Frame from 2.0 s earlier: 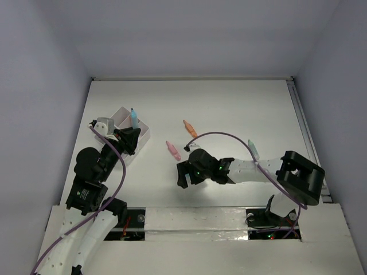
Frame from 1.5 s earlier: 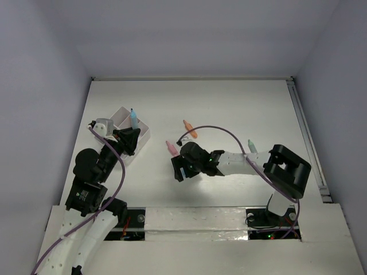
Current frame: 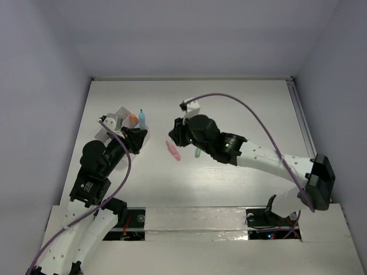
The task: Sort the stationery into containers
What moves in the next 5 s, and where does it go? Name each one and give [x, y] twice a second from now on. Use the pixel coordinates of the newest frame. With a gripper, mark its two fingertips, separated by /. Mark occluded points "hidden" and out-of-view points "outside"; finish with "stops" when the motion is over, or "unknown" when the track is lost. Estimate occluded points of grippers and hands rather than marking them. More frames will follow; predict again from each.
blue highlighter: [142, 121] [145, 121] [145, 121] [144, 122] [144, 122] [144, 123] [145, 124] [145, 127] [147, 137] [146, 148] [146, 151]
blue cap: hidden [157, 102] [148, 99] [143, 100] [143, 105] [143, 110] [144, 114] [145, 118] [147, 128] [146, 139] [146, 143]
robot's left gripper: [144, 129]/[146, 129] [148, 130]/[150, 130] [147, 129]/[150, 130] [145, 129]/[148, 129] [145, 129]/[147, 130] [145, 131]/[147, 132] [145, 132]/[148, 133] [146, 135]/[148, 136] [148, 144]/[150, 145] [147, 158]/[149, 159] [143, 161]/[145, 161]
robot's right gripper: [171, 131]/[175, 130] [149, 90]/[153, 89] [143, 92]/[147, 91] [142, 95]/[146, 94] [142, 100]/[146, 99] [140, 109]/[144, 108] [142, 111]/[145, 110] [143, 116]/[146, 115] [146, 127]/[149, 126] [146, 142]/[149, 142] [141, 146]/[144, 145]

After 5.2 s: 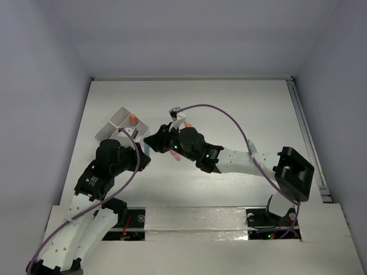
blue highlighter: [147, 150] [152, 139] [142, 120] [132, 119] [128, 124] [129, 132] hidden hidden hidden hidden hidden
blue cap: [147, 142] [152, 128] [142, 110] [132, 109] [127, 114] [131, 127] hidden hidden hidden hidden hidden
green highlighter: [253, 150] [253, 150] hidden hidden [253, 150] hidden [253, 148] [253, 147] [217, 131] [172, 134] [165, 129]
robot's left gripper: [146, 157]/[149, 157] [136, 134]/[152, 138] [120, 131]/[142, 134] [121, 131]/[143, 135] [121, 131]/[143, 135] [128, 131]/[149, 136] [158, 138]/[173, 148] [161, 141]/[175, 152] [161, 140]/[175, 150] [154, 135]/[169, 141] [158, 136]/[165, 139]
robot's right gripper: [145, 141]/[148, 140] [158, 121]/[161, 121] [137, 105]/[139, 105] [127, 99]/[130, 98] [123, 111]/[130, 107] [159, 112]/[168, 109] [247, 131]/[263, 135] [251, 146]/[256, 147] [221, 128]/[224, 128] [168, 133]/[171, 132] [160, 126]/[163, 125]

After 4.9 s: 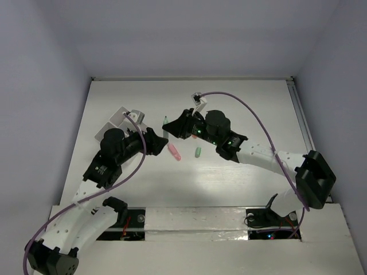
green highlighter: [166, 129] [162, 128] [159, 127] [156, 126] [155, 126] stops
robot's left gripper: [156, 136]/[167, 139] [162, 137]/[164, 138] [160, 136]/[162, 137] [157, 136]/[159, 136] stops
robot's right gripper: [163, 126]/[166, 125] [159, 126]/[162, 125] [156, 126]/[159, 125] [156, 129]/[164, 125] [199, 125]/[199, 125] [193, 147]/[201, 146] [184, 155]/[193, 153] [188, 158]/[197, 156] [195, 152]/[206, 150] [194, 149]/[207, 147] [190, 154]/[204, 152]

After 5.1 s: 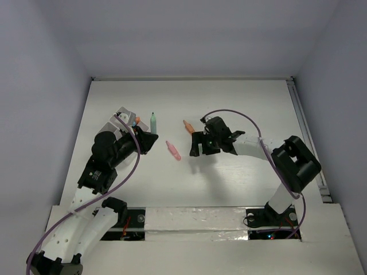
green highlighter: [153, 125] [153, 125] [152, 125] [151, 125] [152, 125] [157, 128] [168, 136] [169, 135] [168, 135] [168, 133] [167, 131]
green cap: [200, 147] [200, 147] [200, 145] [201, 145] [201, 144] hidden [170, 104] [168, 111] [168, 113] [167, 116] [166, 117]
robot's left gripper: [154, 134]/[157, 135] [154, 134]/[157, 135] [154, 134]/[156, 134] [153, 134]/[155, 135] [153, 134]/[155, 135] [158, 136]/[160, 137] [169, 145]/[171, 147] [171, 144]/[172, 146] [171, 143]/[171, 145] [170, 142]/[171, 144] [170, 140]/[170, 142]
robot's right gripper: [190, 154]/[204, 152] [189, 148]/[202, 145] [198, 145]/[203, 143] [198, 145]/[205, 142] [200, 143]/[204, 142] [183, 124]/[186, 122] [168, 100]/[169, 99] [166, 106]/[166, 105] [166, 110]/[165, 108] [165, 112]/[164, 111] [164, 116]/[162, 115]

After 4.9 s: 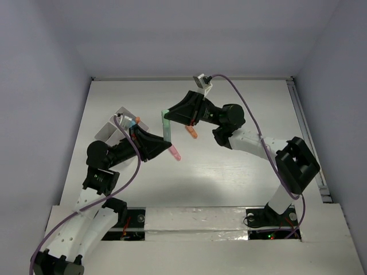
green highlighter: [167, 131] [166, 129] [165, 127] [166, 126] [167, 125] [174, 125] [160, 124] [145, 116] [130, 116] [128, 120] [129, 125]
green cap: [166, 117] [165, 115] [164, 114] [166, 113] [169, 112] [181, 115] [166, 113] [148, 105] [132, 104] [129, 109] [129, 116]
robot's left gripper: [170, 140]/[171, 142] [169, 137]/[170, 139] [168, 134]/[169, 136] [167, 132]/[168, 134] [168, 132]/[169, 134] [170, 132]/[170, 134] [156, 131]/[160, 135] [129, 130]/[149, 140] [121, 131]/[143, 137] stops
robot's right gripper: [164, 116]/[162, 115] [163, 114]/[161, 113] [161, 113]/[159, 112] [163, 113]/[162, 111] [165, 114]/[164, 112] [177, 119]/[176, 117] [159, 118]/[159, 117] [145, 101]/[146, 101] [129, 103]/[131, 103] [127, 108]/[129, 107] [125, 112]/[127, 111]

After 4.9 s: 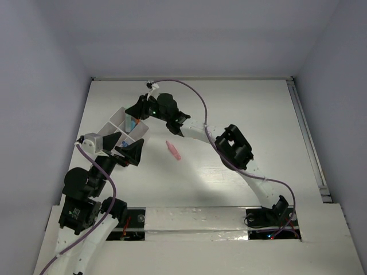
green cap: [128, 113] [131, 126] [131, 126] [131, 126] [131, 126] [131, 126] [131, 126] hidden hidden hidden [131, 126]
pink highlighter: [173, 151] [173, 151] [173, 151] [173, 151] [173, 151] [173, 151] [175, 151] [173, 141] [173, 142] [173, 143] [171, 146]
robot's left gripper: [121, 132]/[143, 138] [121, 132]/[143, 138] [122, 132]/[144, 138] [140, 132]/[158, 138] [141, 135]/[159, 139] [142, 140]/[159, 140] [147, 145]/[162, 142] [157, 144]/[170, 140] [163, 141]/[171, 138] [167, 138]/[171, 137] [166, 135]/[168, 134]
robot's right gripper: [126, 111]/[128, 110] [125, 115]/[132, 112] [161, 135]/[169, 130] [179, 160]/[189, 153] [177, 161]/[184, 156] [175, 158]/[180, 154] [182, 157]/[184, 155] [178, 150]/[181, 148] [178, 152]/[180, 150] [177, 153]/[180, 151] [176, 155]/[178, 153]

